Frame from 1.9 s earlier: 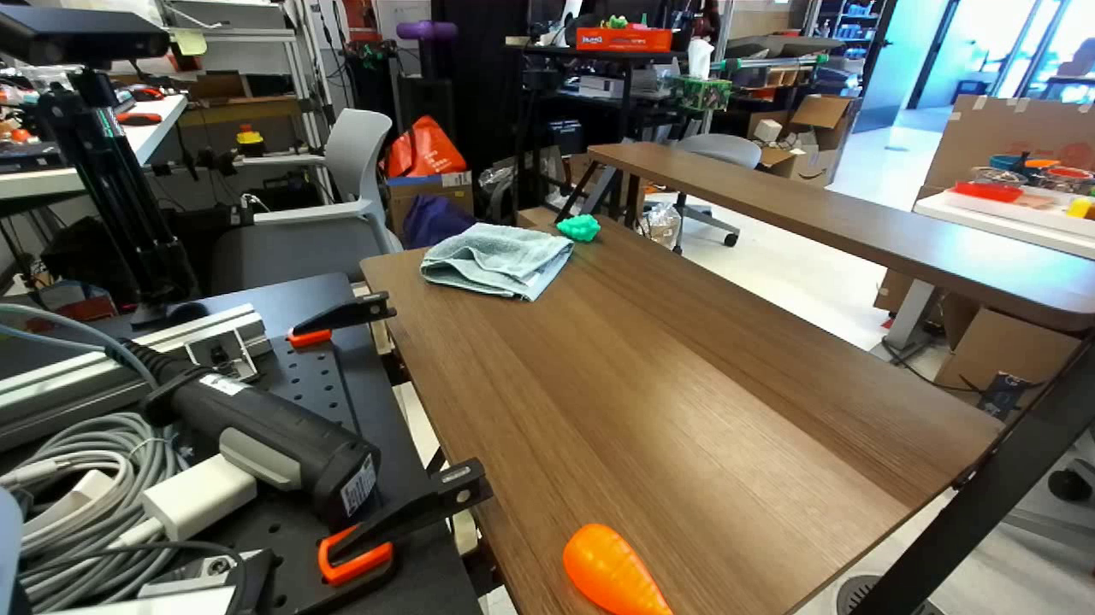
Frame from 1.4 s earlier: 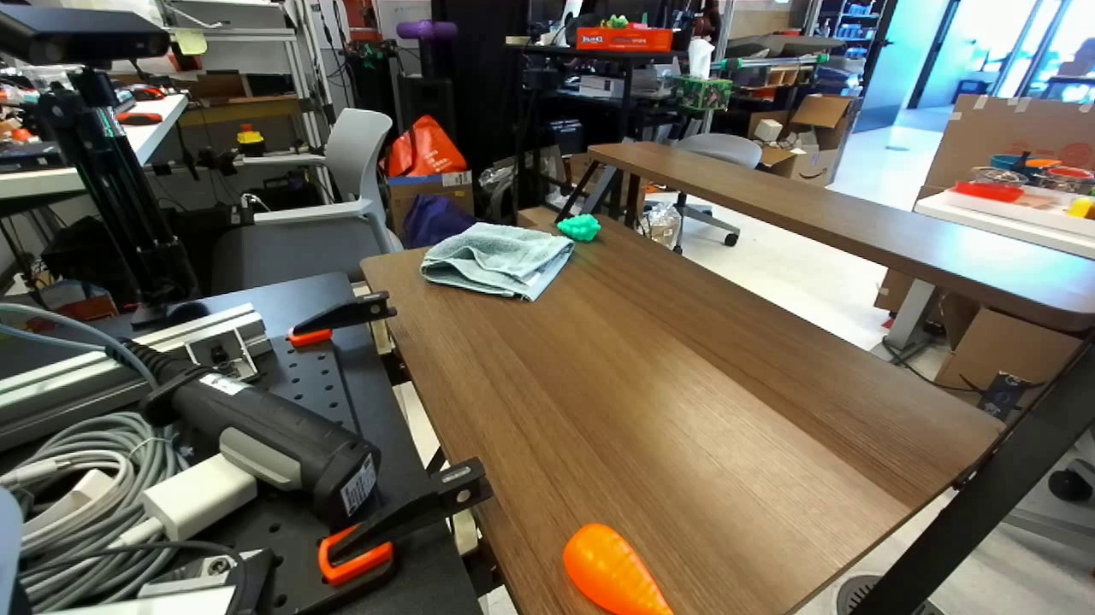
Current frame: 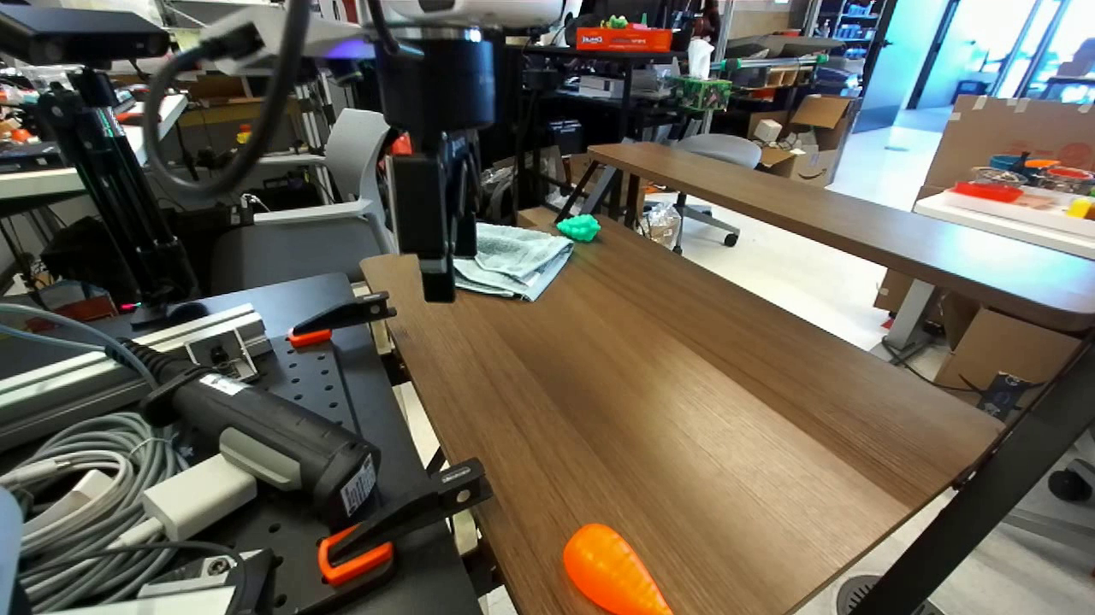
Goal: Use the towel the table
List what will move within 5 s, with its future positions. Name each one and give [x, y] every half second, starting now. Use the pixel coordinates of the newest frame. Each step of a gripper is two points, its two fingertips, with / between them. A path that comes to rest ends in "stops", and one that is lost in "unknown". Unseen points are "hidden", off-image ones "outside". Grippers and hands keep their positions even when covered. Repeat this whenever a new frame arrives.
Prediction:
gripper: [443, 295]/[464, 254] [496, 322]/[511, 282] [498, 321]/[512, 281] [498, 321]/[512, 281] [498, 321]/[512, 281] [518, 275]/[527, 236] [523, 169]/[535, 129] [524, 195]/[537, 156] [494, 206]/[498, 171] [493, 243]/[491, 217] [504, 282]/[502, 255]

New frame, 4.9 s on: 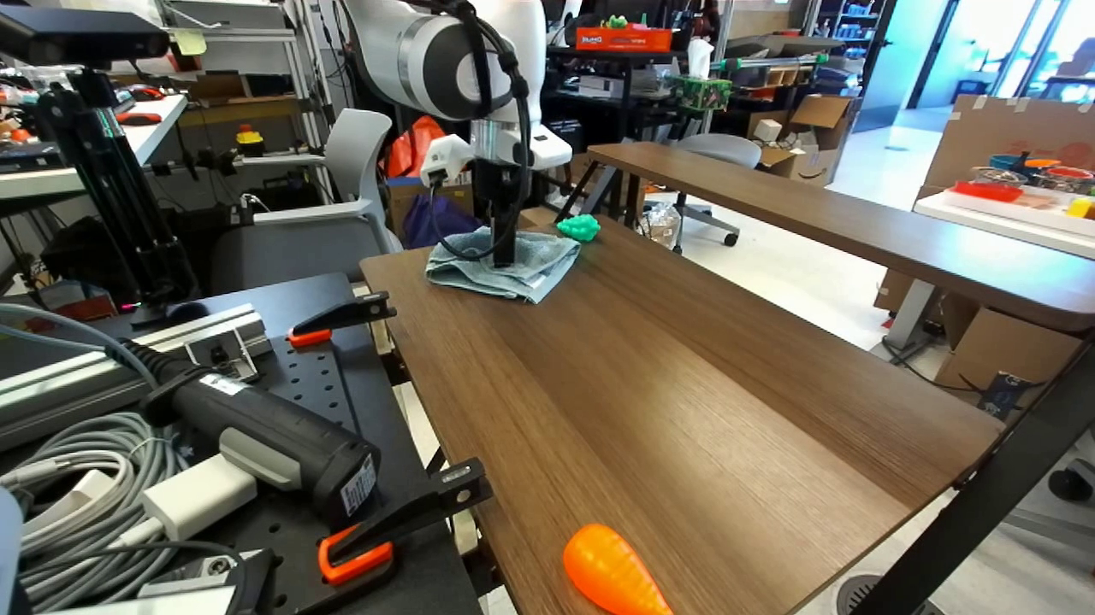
light blue towel: [505, 263] [516, 271] [536, 284] [536, 291] [497, 284] [502, 323] [504, 341] [506, 348] [572, 382] [674, 422] [787, 449]
gripper: [503, 279]/[501, 252] [504, 279]/[502, 253] [532, 303]/[541, 277] [532, 316]/[547, 290] [481, 289]/[484, 268] [492, 315]/[496, 298] [501, 347]/[509, 330] [500, 346]/[508, 329] [538, 366]/[557, 344] [659, 436]/[692, 393] [749, 473]/[790, 420]

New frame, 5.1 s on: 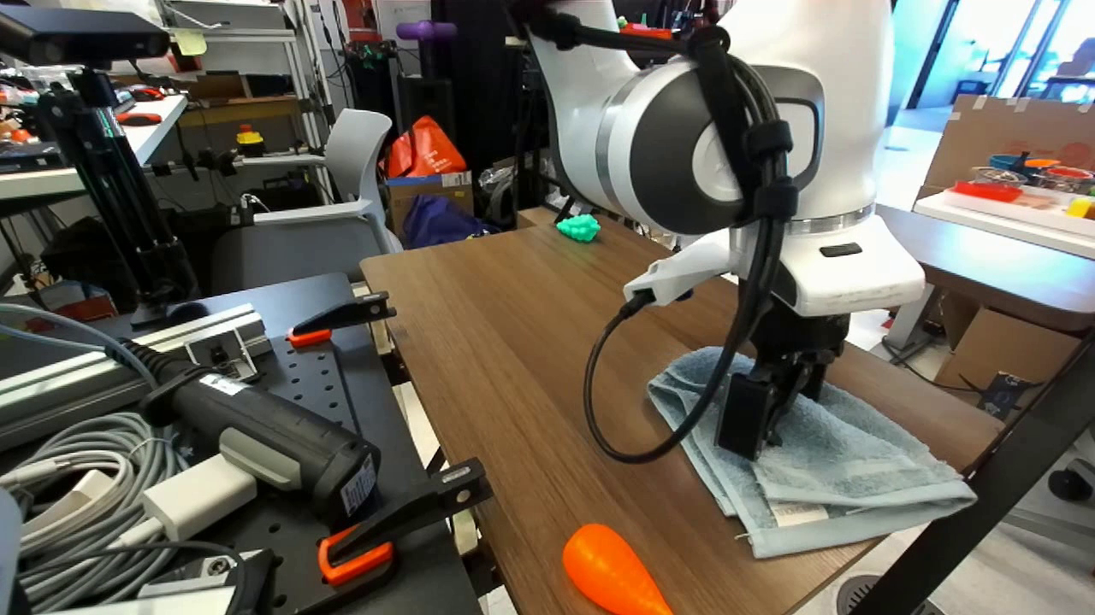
light blue towel: [802, 453] [841, 420] [744, 333] [635, 266] [610, 303] [599, 328] [597, 330] [597, 330] [597, 331] [588, 319] [572, 300]
gripper: [761, 471]/[803, 416] [801, 435]/[845, 375] [715, 346]/[742, 293] [612, 261]/[628, 218] [578, 299]/[599, 263] [615, 349]/[646, 318] [660, 407]/[707, 381] [649, 335]/[687, 311] [594, 321]/[625, 297] [590, 350]/[611, 313] [589, 346]/[609, 310]

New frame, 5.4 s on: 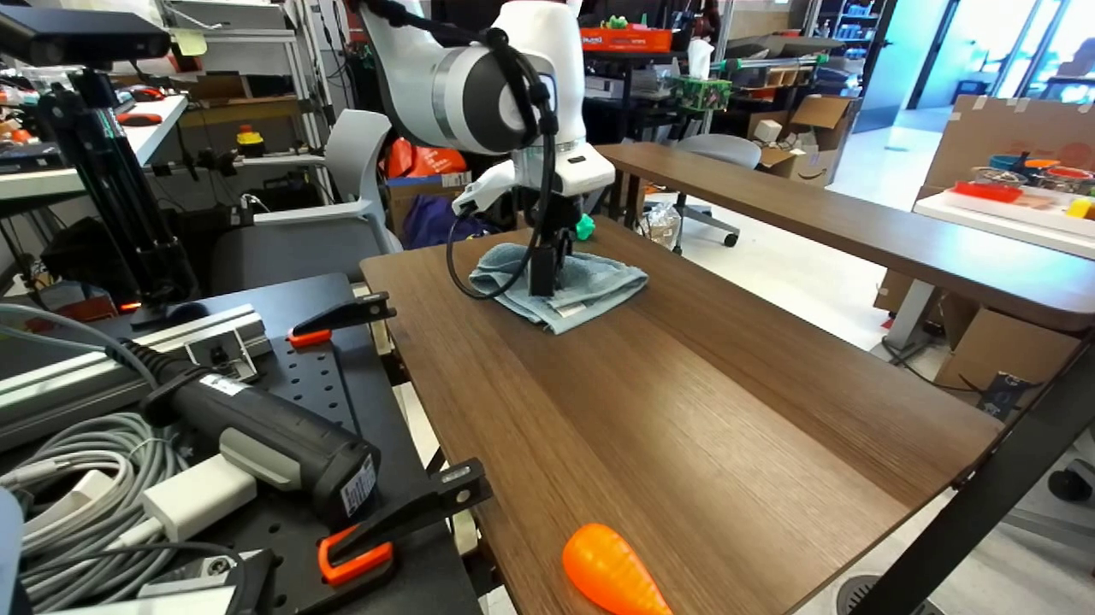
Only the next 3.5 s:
light blue towel: [559, 284] [511, 268] [488, 297] [548, 364] [650, 389] [750, 400] [702, 325] [627, 285]
gripper: [555, 311]/[567, 280] [509, 286]/[512, 260] [471, 305]/[470, 284] [551, 376]/[563, 349] [628, 416]/[660, 383] [727, 438]/[780, 405] [685, 357]/[731, 329] [603, 306]/[632, 280]

